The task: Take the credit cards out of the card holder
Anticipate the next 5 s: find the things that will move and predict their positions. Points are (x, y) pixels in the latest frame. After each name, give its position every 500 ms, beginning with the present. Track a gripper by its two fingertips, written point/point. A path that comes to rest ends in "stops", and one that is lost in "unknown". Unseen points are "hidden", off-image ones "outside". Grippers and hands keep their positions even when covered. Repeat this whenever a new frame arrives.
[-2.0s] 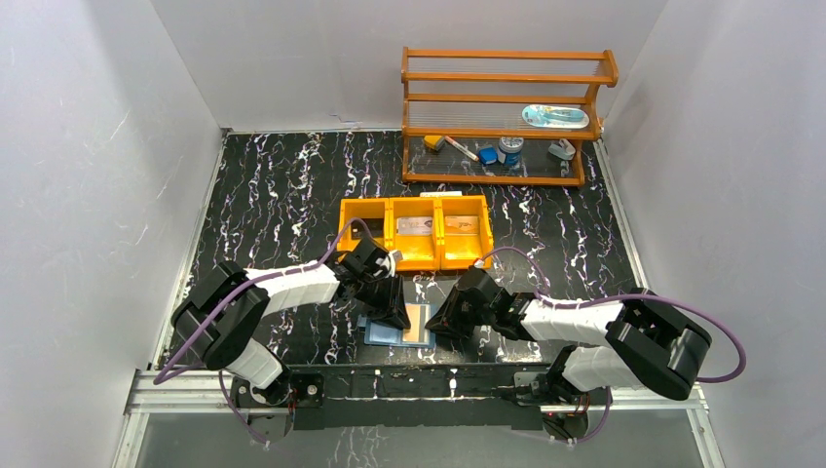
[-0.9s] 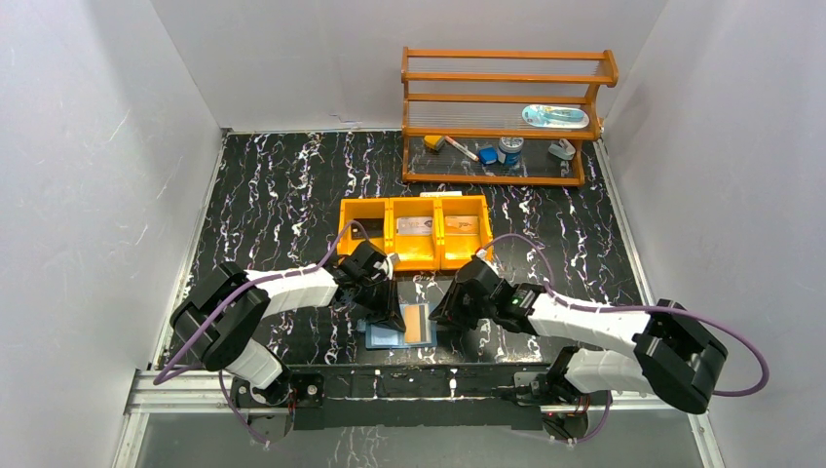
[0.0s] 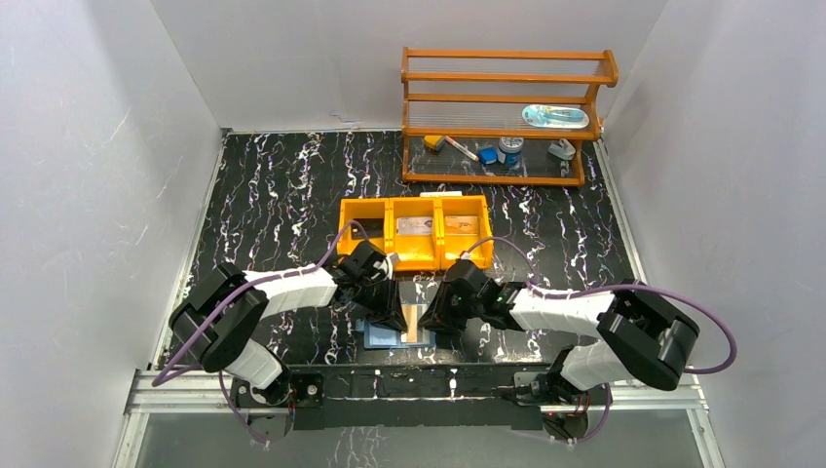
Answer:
orange card with black stripe: (412, 323) (408, 323) (406, 322) (401, 321) (399, 321) (399, 318) (393, 303) (388, 289) (391, 275) (404, 264) (412, 257)
robot's left gripper: (403, 330)/(406, 329) (402, 329)/(404, 329) (399, 325)/(399, 325) (393, 324)/(393, 324) (392, 324)/(392, 324) (396, 325)/(398, 325) (401, 323)/(401, 323) (391, 294)/(391, 294) (384, 266)/(384, 266) (405, 262)/(405, 262) (410, 257)/(410, 257)
robot's right gripper: (419, 322)/(426, 326) (417, 323)/(423, 327) (417, 323)/(423, 327) (418, 320)/(425, 323) (409, 315)/(415, 318) (410, 320)/(416, 323) (410, 321)/(415, 324) (406, 301)/(425, 309) (428, 264)/(447, 273) (418, 258)/(428, 265) (418, 251)/(420, 254)

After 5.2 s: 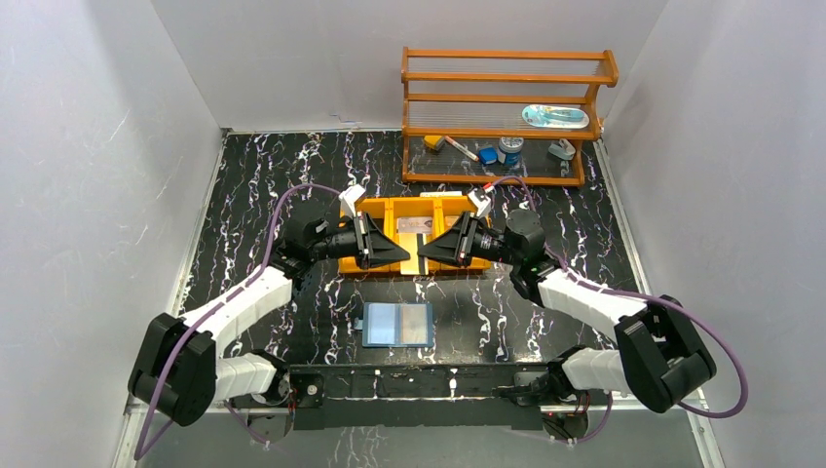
orange card with black stripe: (414, 255) (416, 263) (452, 237) (460, 226) hidden hidden hidden hidden hidden hidden (462, 229)
robot's left gripper: (410, 257)/(410, 257) (401, 267)/(409, 257) (349, 264)/(379, 258) (310, 265)/(346, 262) (303, 259)/(340, 256) stops
robot's right gripper: (418, 250)/(420, 253) (422, 259)/(422, 259) (455, 233)/(455, 233) (472, 220)/(472, 220) (469, 225)/(469, 225) (461, 213)/(461, 213) (458, 213)/(458, 213) (459, 216)/(459, 215) (458, 221)/(459, 211) (453, 206)/(459, 192) (455, 205)/(467, 203)

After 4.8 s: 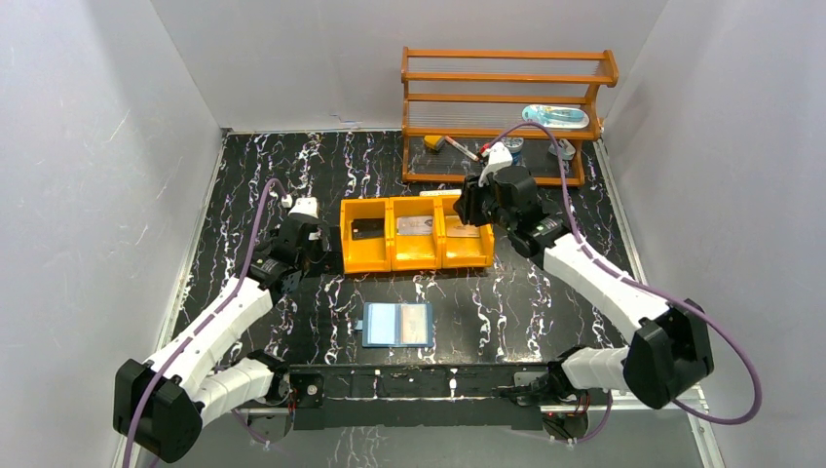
robot's left gripper: (300, 261)/(338, 259) (301, 261)/(338, 260) (301, 261)/(338, 260) (300, 260)/(338, 260) (300, 260)/(338, 260) (300, 260)/(337, 260) (284, 263)/(323, 260) (279, 264)/(318, 259) (279, 264)/(318, 259) (279, 264)/(318, 259) (301, 270)/(339, 268)
robot's right gripper: (454, 205)/(466, 202) (462, 232)/(475, 234) (461, 242)/(473, 244) (460, 235)/(473, 236) (457, 228)/(470, 230) (448, 225)/(471, 229) (384, 299)/(414, 296) (367, 315)/(398, 311) (373, 319)/(395, 314) (368, 319)/(395, 313) (389, 310)/(416, 309)

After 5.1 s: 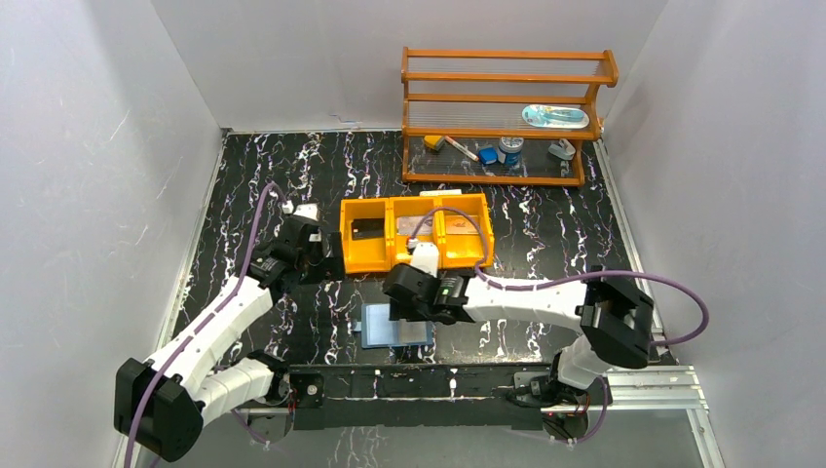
robot's left gripper: (306, 272)/(342, 269) (345, 304)/(373, 300) (348, 312)/(372, 307) (351, 317)/(370, 312) (358, 325)/(371, 322) stops
robot's right gripper: (392, 311)/(418, 310) (406, 319)/(424, 322) (409, 318)/(426, 322) (410, 319)/(426, 323) (412, 321)/(426, 325) (408, 316)/(421, 319) (403, 313)/(418, 317) (396, 315)/(414, 319) stops

